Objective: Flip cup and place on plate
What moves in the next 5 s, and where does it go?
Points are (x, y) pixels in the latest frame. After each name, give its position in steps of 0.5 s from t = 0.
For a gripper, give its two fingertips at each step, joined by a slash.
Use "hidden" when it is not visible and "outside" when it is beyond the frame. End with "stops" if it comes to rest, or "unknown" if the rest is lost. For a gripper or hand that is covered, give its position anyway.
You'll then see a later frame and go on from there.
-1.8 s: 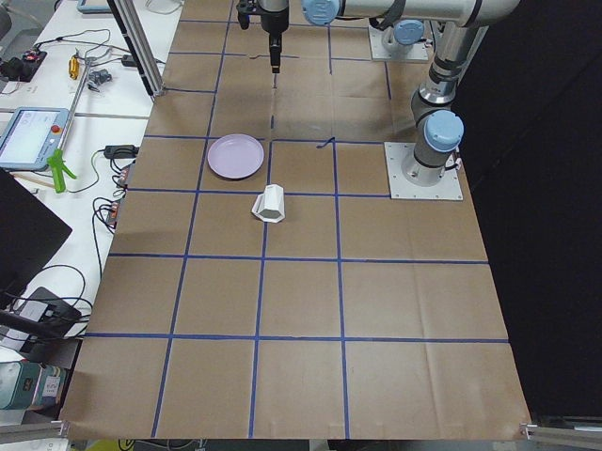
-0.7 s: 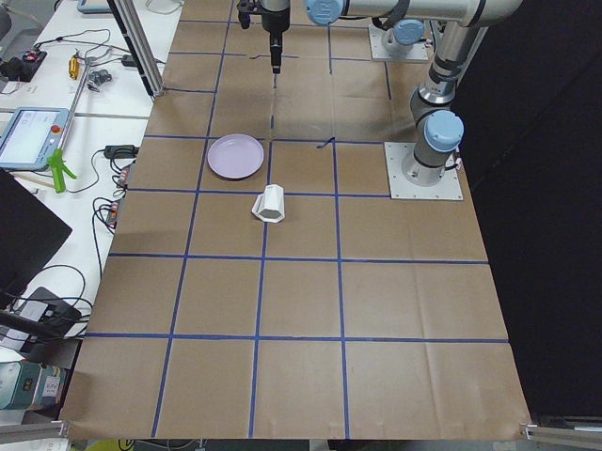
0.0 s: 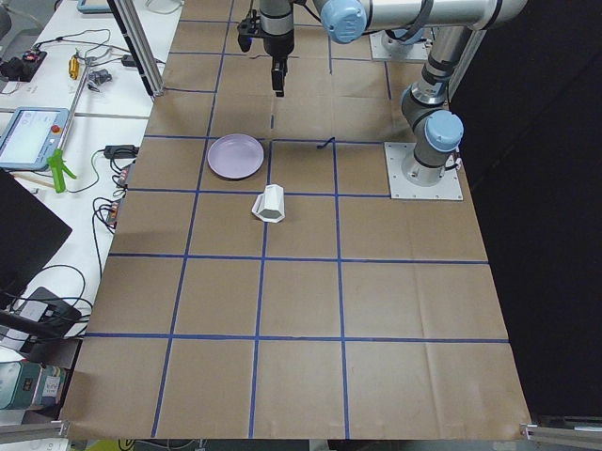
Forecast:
white faceted cup: (269, 204) (269, 204) (269, 204) (269, 204) (269, 204) (269, 203) (268, 202) (268, 201) (265, 188) (261, 169) (251, 149)
black two-finger gripper: (279, 97)/(278, 91) (283, 137)/(283, 131) (287, 177)/(288, 171) (283, 200)/(284, 193) (274, 209)/(274, 201) (270, 212)/(270, 204) (268, 212)/(268, 206) (266, 213)/(266, 208) (262, 198)/(262, 194) (257, 175)/(257, 170) (247, 152)/(248, 148)

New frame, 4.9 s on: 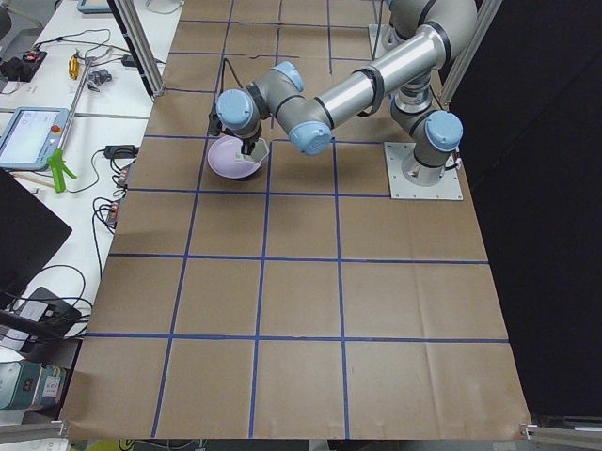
white faceted cup: (253, 150) (245, 145) (238, 139) stops
black two-finger gripper: (247, 155)/(248, 150) (244, 142)/(244, 137) (240, 128)/(240, 124) (239, 129)/(239, 125) (238, 131)/(238, 127) (237, 128)/(235, 124) (236, 125)/(232, 120) (241, 114)/(237, 108) (260, 89)/(255, 81) (268, 79)/(264, 72) (274, 77)/(270, 70)

